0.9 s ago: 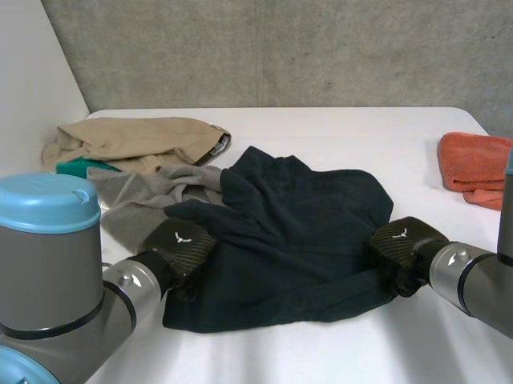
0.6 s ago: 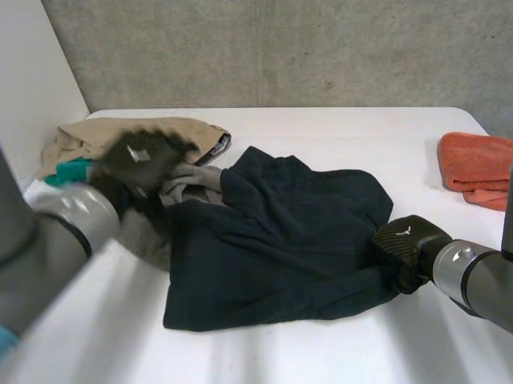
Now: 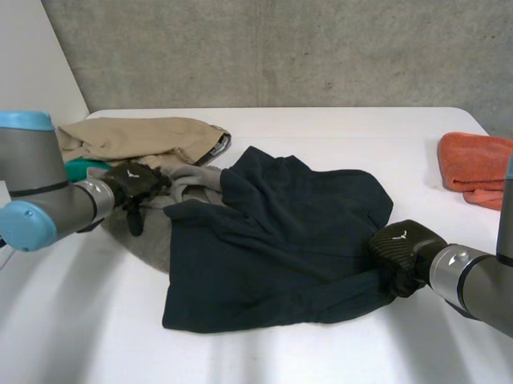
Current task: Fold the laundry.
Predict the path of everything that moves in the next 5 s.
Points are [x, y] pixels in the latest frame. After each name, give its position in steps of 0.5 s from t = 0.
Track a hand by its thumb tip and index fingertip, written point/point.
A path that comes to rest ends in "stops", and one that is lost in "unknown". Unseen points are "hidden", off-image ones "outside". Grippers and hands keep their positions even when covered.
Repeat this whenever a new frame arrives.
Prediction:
dark navy shorts: [277, 244] [277, 245] [277, 245] [277, 245] [277, 245] [281, 236] [295, 213] [269, 164] [337, 176] [339, 184] [325, 190]
gray towel: [156, 208] [111, 118] [103, 146] [77, 150] [54, 155] stops
khaki shorts: [138, 146] [138, 146] [138, 148] [135, 149] [117, 154] stops
green cloth: [108, 176] [108, 176] [108, 178] [106, 179] [97, 187] stops
left robot hand: [136, 232]/[168, 185] [50, 53]/[54, 30] [79, 124]/[83, 61] [133, 161]/[141, 130] [106, 163]/[110, 143] [137, 189]/[159, 132] [187, 302]/[213, 228] [114, 118]/[131, 96] [137, 50]/[149, 32] [188, 148]/[199, 125] [210, 205]/[221, 182]
right robot hand: [386, 283]/[372, 266] [383, 284]/[369, 266] [383, 286]/[370, 268] [383, 288]/[369, 271] [382, 287]/[367, 269] [385, 253]/[370, 234] [389, 181]/[374, 162] [415, 146]/[399, 131] [407, 50]/[390, 34] [401, 63]/[381, 49] [395, 92]/[373, 78]

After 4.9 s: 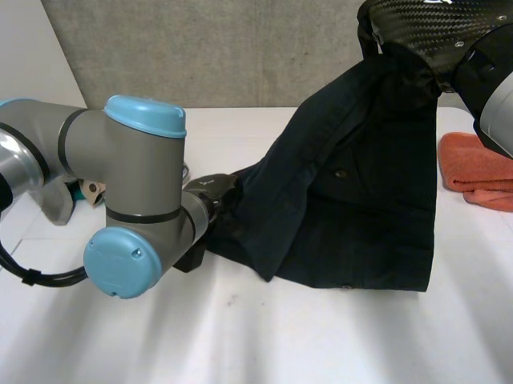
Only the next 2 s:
dark navy shorts: [341, 190] [263, 190] [277, 48] [291, 175] [303, 276]
left robot hand: [229, 226]/[240, 200] [134, 120]/[145, 109] outside outside [170, 373]/[200, 342]
right robot hand: [396, 74]/[374, 61] [390, 166]/[371, 149] outside outside [412, 308]/[393, 293]

